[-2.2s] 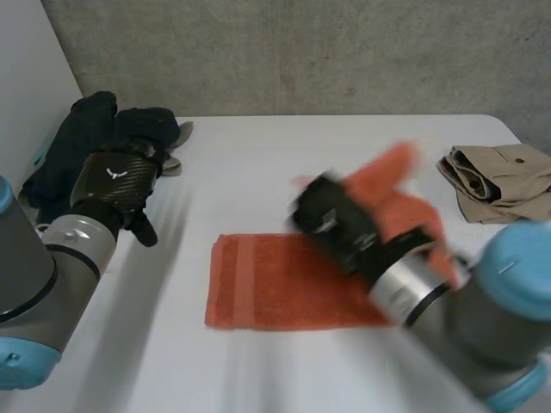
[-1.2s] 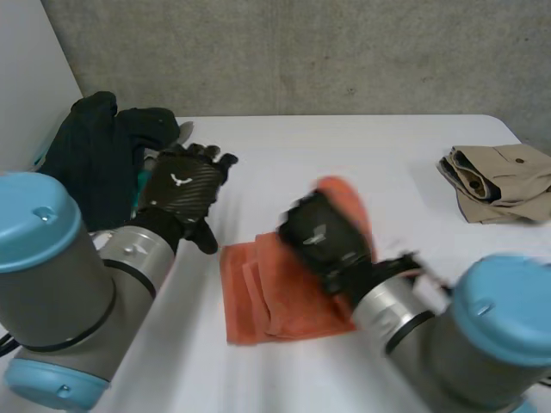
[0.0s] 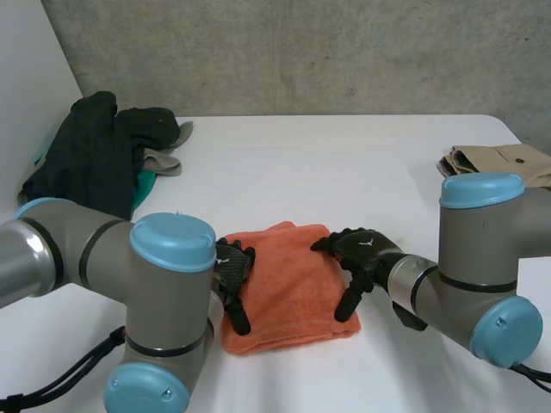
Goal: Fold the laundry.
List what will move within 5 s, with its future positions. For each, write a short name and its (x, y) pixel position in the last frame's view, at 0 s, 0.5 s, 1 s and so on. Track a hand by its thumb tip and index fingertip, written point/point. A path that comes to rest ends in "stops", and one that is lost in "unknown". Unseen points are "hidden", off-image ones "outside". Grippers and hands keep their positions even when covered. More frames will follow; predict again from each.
orange towel: (288, 287) (284, 279) (280, 271) (310, 245) (471, 146) (504, 161) stops
dark shorts: (97, 158) (97, 158) (97, 158) (97, 158) (97, 158) (97, 158) (97, 158) (139, 155) (192, 150) (237, 153) (254, 184)
left robot hand: (244, 331)/(251, 251) (257, 305)/(289, 223) (270, 278)/(326, 195) (284, 247)/(356, 158) (300, 201)/(359, 87) (309, 195)/(359, 84) (324, 142)/(357, 14) (288, 124)/(315, 15) (239, 115)/(263, 33) (198, 119)/(218, 57) (189, 178)/(209, 108)
right robot hand: (341, 318)/(313, 248) (325, 309)/(297, 247) (310, 300)/(281, 245) (331, 268)/(306, 223) (500, 147)/(491, 117) (544, 189)/(536, 155) outside outside outside (414, 215)/(386, 143) (366, 208)/(346, 156)

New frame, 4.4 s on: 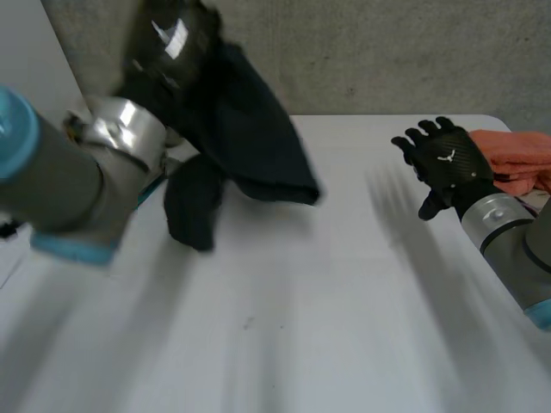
dark shorts: (234, 146) (251, 178) (267, 209) (285, 227) (333, 237) (341, 216) (308, 238) (291, 253) (295, 253) (349, 200) (344, 254)
left robot hand: (200, 108)/(220, 47) (191, 166)/(211, 98) (183, 225)/(201, 149) (188, 269)/(210, 188) (288, 314)/(322, 236) (277, 206)/(296, 166) (236, 202)/(256, 148) (184, 244)/(212, 162) (209, 293)/(236, 246) (138, 120)/(148, 90) (267, 309)/(283, 262)
right robot hand: (424, 216)/(393, 140) (375, 210)/(354, 153) (327, 203)/(315, 167) (314, 195)/(304, 170) (420, 258)/(407, 226) (457, 233)/(429, 195) (412, 221)/(381, 171) (420, 232)/(375, 156) (402, 288)/(370, 239) (461, 127)/(430, 86) (439, 226)/(407, 186)

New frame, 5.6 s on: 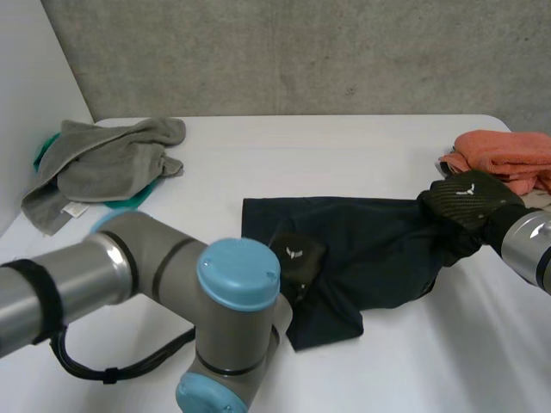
dark shorts: (350, 260) (309, 140) (288, 133) (267, 127) (288, 189) (288, 193) (296, 200) (310, 213) (323, 225) (341, 229) (344, 235)
left robot hand: (307, 297)/(324, 262) (173, 91)/(187, 57) (175, 110)/(186, 80) (176, 129)/(185, 103) (183, 200)/(198, 170) (188, 190)/(206, 156) (205, 194)/(223, 151) (222, 192)/(240, 136) (239, 191)/(257, 122) (240, 208)/(260, 128) (246, 229)/(267, 152)
right robot hand: (451, 250)/(421, 208) (483, 106)/(456, 71) (423, 111)/(401, 79) (363, 116)/(346, 88) (384, 254)/(363, 211) (379, 268)/(365, 227) (377, 251)/(363, 213) (390, 228)/(370, 179) (404, 204)/(378, 145) (452, 220)/(431, 178) (457, 239)/(435, 200)

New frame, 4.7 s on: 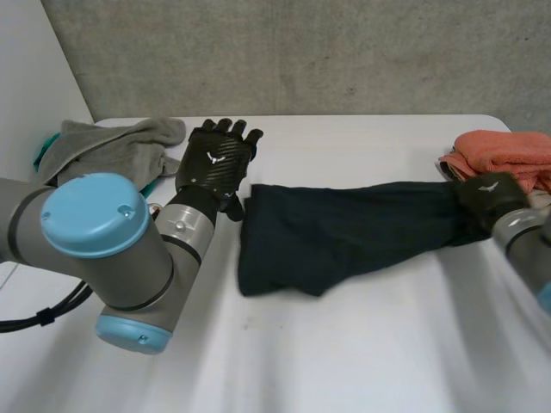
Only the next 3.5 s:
dark shorts: (349, 230) (342, 239) (334, 248) (327, 256) (321, 253) (320, 232) (369, 151) (521, 108)
left robot hand: (238, 217)/(260, 133) (251, 238)/(271, 165) (263, 259)/(283, 196) (275, 280)/(294, 227) (300, 260)/(347, 179) (321, 237)/(389, 134) (328, 207)/(395, 95) (337, 184)/(410, 54)
right robot hand: (475, 231)/(456, 198) (444, 244)/(421, 202) (413, 258)/(386, 206) (382, 271)/(351, 211) (369, 284)/(342, 224) (360, 269)/(337, 214) (366, 170)/(351, 133) outside

